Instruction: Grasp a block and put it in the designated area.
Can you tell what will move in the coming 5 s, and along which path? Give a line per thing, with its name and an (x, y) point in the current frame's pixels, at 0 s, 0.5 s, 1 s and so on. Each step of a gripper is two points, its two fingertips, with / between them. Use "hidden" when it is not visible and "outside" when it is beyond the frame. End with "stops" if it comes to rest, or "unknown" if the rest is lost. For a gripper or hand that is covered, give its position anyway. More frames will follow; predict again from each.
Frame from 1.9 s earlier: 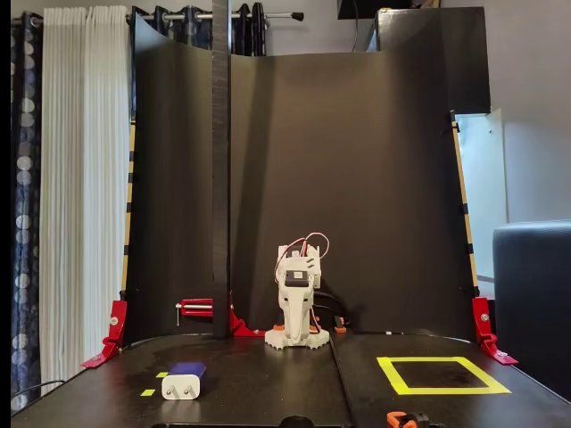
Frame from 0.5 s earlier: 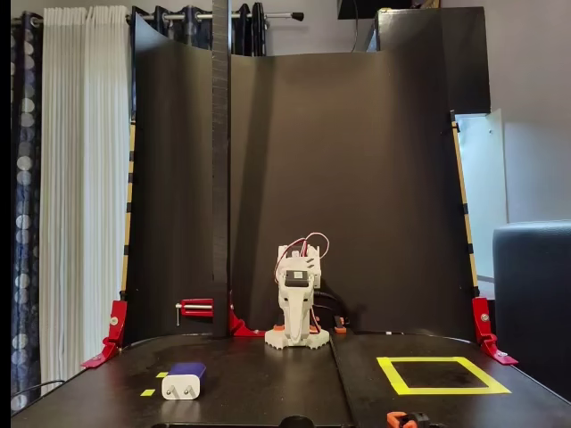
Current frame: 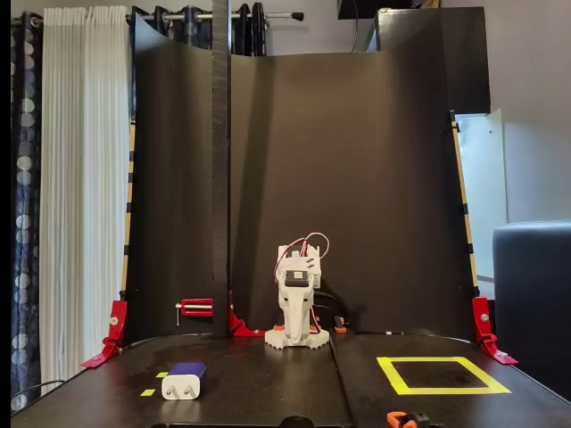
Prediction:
gripper: (297, 346)/(297, 346) (297, 346)/(297, 346) (297, 346)/(297, 346) (292, 344)/(292, 344) (279, 308)/(279, 308) (266, 296)/(266, 296) (242, 308)/(242, 308) (201, 327)/(201, 327) (168, 348)/(176, 349) (166, 352)/(215, 358) (163, 372)/(215, 378)

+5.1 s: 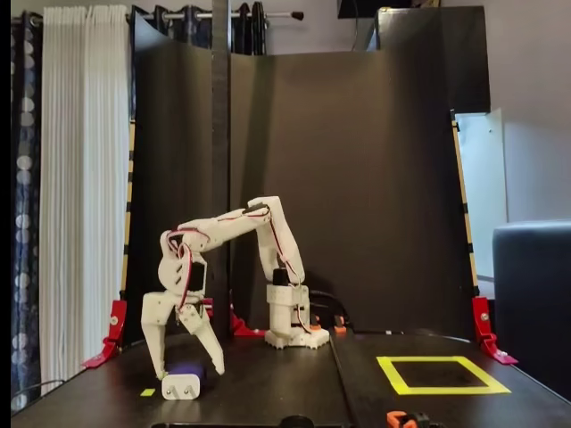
blue and white charger block: (184, 381) (184, 381) (184, 381) (178, 381) (188, 351) (211, 340) (251, 339) (319, 335) (385, 334) (411, 334) (425, 345)
gripper: (164, 376)/(215, 381) (165, 385)/(216, 388) (160, 392)/(211, 396) (162, 397)/(196, 399) (172, 361)/(207, 364) (191, 353)/(226, 355) (237, 351)/(274, 353) (316, 353)/(354, 353) (372, 348)/(408, 347) (400, 345)/(432, 344) (410, 351)/(441, 350)

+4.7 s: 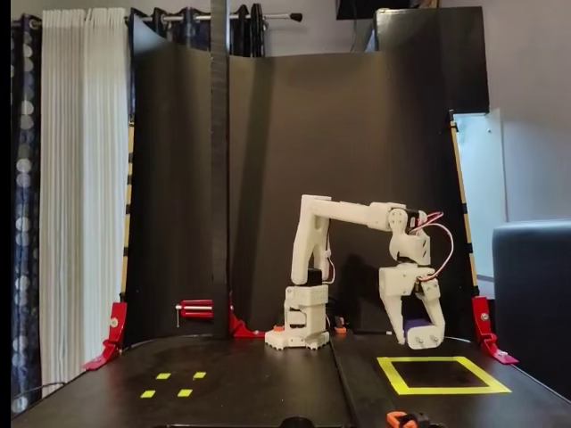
blue and white charger block: (421, 333) (427, 353) (431, 362) stops
gripper: (405, 346)/(436, 345) (412, 361)/(443, 360) (414, 375)/(445, 374) (414, 379)/(445, 379) (413, 374)/(464, 375) (408, 348)/(460, 348) (406, 342)/(448, 342) (407, 342)/(408, 342) (402, 331)/(402, 331) (353, 311)/(353, 311) (311, 309)/(311, 309)

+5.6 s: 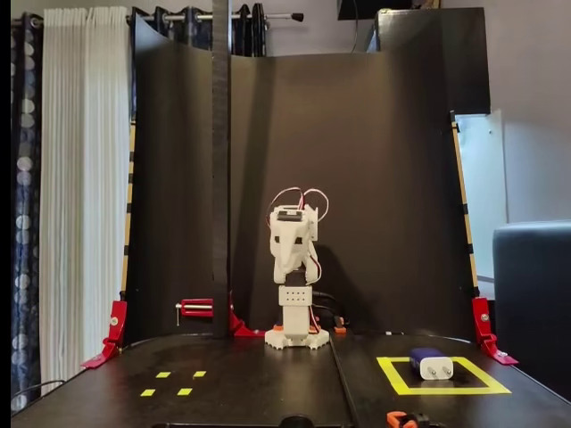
gripper: (286, 272)/(286, 272) (290, 291)/(290, 291) (294, 311)/(294, 311) (295, 332)/(295, 332) (293, 345)/(293, 345) stops

